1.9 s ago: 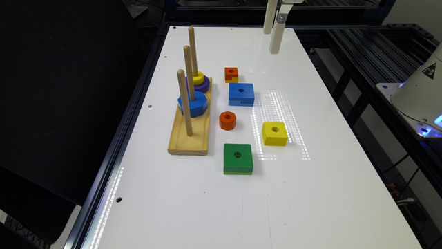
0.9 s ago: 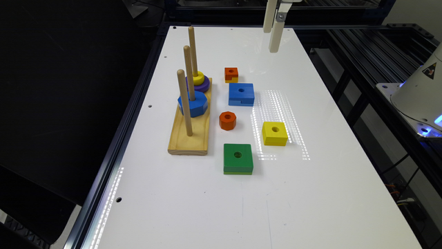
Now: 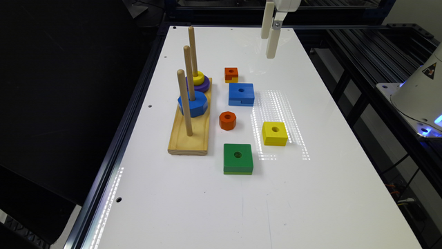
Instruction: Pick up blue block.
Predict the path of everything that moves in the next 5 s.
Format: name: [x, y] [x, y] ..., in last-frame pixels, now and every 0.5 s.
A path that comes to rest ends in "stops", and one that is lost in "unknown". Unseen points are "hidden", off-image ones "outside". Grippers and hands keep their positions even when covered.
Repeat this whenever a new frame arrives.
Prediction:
gripper: [268, 43] [265, 52] [263, 55] [261, 53] [255, 65] [253, 62] [250, 73] [251, 77] [248, 81] [242, 81] [243, 84]

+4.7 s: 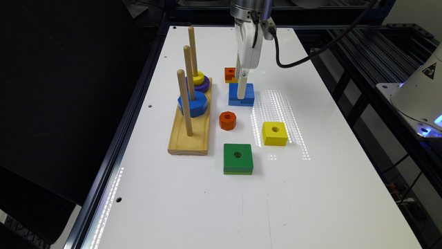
gripper: [241, 82] [243, 86] [242, 87] [241, 92] stops

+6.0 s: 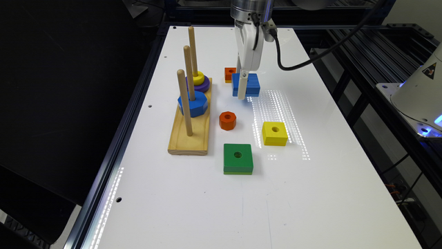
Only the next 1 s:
blue square block: [246, 85] [246, 74] [249, 62]
gripper: [241, 83] [243, 71] [245, 57]

